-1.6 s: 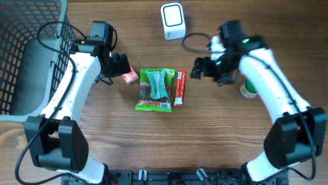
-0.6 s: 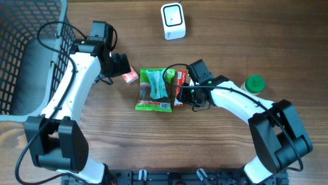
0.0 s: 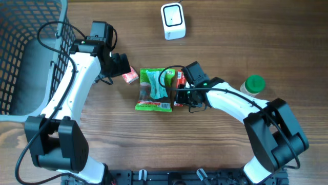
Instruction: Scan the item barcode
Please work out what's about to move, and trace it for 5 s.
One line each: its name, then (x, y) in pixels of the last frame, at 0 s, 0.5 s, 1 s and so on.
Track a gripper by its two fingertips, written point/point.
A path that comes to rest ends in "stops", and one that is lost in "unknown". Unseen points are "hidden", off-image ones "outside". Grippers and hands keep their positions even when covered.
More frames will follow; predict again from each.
red stick packet: (180, 88) (188, 89) (195, 90) (195, 89) (218, 50) (218, 23) (193, 20) (197, 36) (209, 56) (221, 77) (223, 81)
right gripper: (177, 92)/(176, 102) (189, 99)/(188, 106) (201, 106)/(201, 109) (198, 103)/(199, 106) (217, 62)/(217, 68) (217, 31)/(218, 38) (194, 24)/(198, 29) (197, 39)/(204, 43) (207, 61)/(216, 63) (217, 82)/(228, 82) (216, 83)/(229, 83)

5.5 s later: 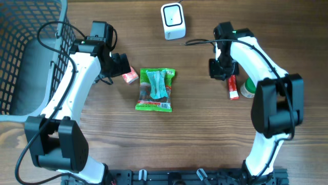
teal packet: (157, 84) (157, 84) (157, 84) (156, 85) (156, 85) (154, 85) (150, 86) (149, 85) (150, 85) stops
right gripper: (213, 77)/(227, 78) (162, 74)/(166, 86) (156, 78)/(155, 88) (157, 83)/(153, 91) (155, 86)/(152, 93) (151, 90)/(149, 95) (147, 93)/(145, 98) (144, 93)/(142, 98) (147, 95)/(146, 100) (153, 93)/(152, 98) (158, 78)/(160, 84)

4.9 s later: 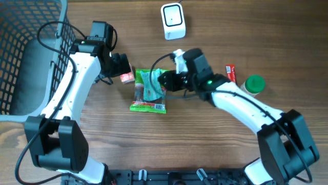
teal packet: (152, 85) (152, 85) (156, 77) (183, 88) (195, 92) (196, 91) (196, 91) (196, 91) (195, 91) (195, 93) (195, 94)
right gripper: (159, 78)/(161, 84) (152, 81)/(155, 87) (160, 76)/(161, 80) (188, 78)/(189, 82) (198, 90)/(198, 94) (205, 93)/(204, 100) (211, 94)/(211, 101) (198, 100)/(197, 106) (191, 97)/(191, 101) (189, 97)/(189, 100) (187, 97)/(187, 100)

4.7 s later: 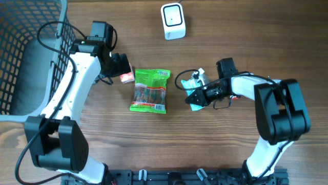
teal packet: (194, 94) (195, 94) (195, 94) (196, 96) (196, 96) (195, 96) (195, 96) (196, 91) (200, 69) (206, 33) hidden
right gripper: (187, 99)/(187, 102) (188, 95)/(188, 98) (190, 94)/(190, 97) (195, 79)/(196, 84) (213, 84)/(214, 97) (207, 86)/(208, 99) (197, 82)/(197, 89) (196, 82)/(196, 87) (201, 64)/(201, 69) (207, 36)/(208, 42) (179, 2)/(183, 5)

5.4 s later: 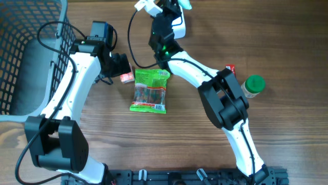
teal packet: (182, 2) (172, 9) (187, 37) (203, 65) (218, 94) (223, 96) (229, 96) stops
green snack bag: (150, 91) (150, 91) (150, 91) (150, 91) (150, 91) (150, 91) (150, 91) (152, 91) (154, 91) (169, 85) (171, 83)
right gripper: (173, 2)/(178, 4) (167, 6)/(171, 9) (183, 32)/(189, 34) (199, 57)/(207, 58) (215, 82)/(225, 83) (204, 92)/(216, 94) (206, 93)/(217, 96) (187, 92)/(193, 96) (168, 91)/(169, 97) (173, 90)/(172, 96) (172, 93)/(171, 99)

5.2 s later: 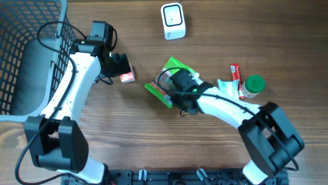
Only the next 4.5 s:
green snack bag: (171, 82) (168, 82) (169, 83) (189, 85) (194, 86) stops
left gripper: (129, 71)/(126, 57) (129, 71)/(126, 57) (129, 71)/(126, 57) (129, 71)/(126, 57) (129, 71)/(126, 57) (129, 71)/(126, 57) (131, 69)/(127, 54) (141, 64)/(137, 49) (164, 74)/(161, 59) (178, 80)/(177, 66)
right gripper: (171, 95)/(170, 100) (181, 73)/(182, 82) (188, 75)/(190, 83) (206, 78)/(208, 87) (209, 79)/(211, 89) (207, 80)/(208, 90) (202, 69)/(204, 81) (201, 71)/(203, 82) (200, 72)/(201, 79) (199, 75)/(199, 79)

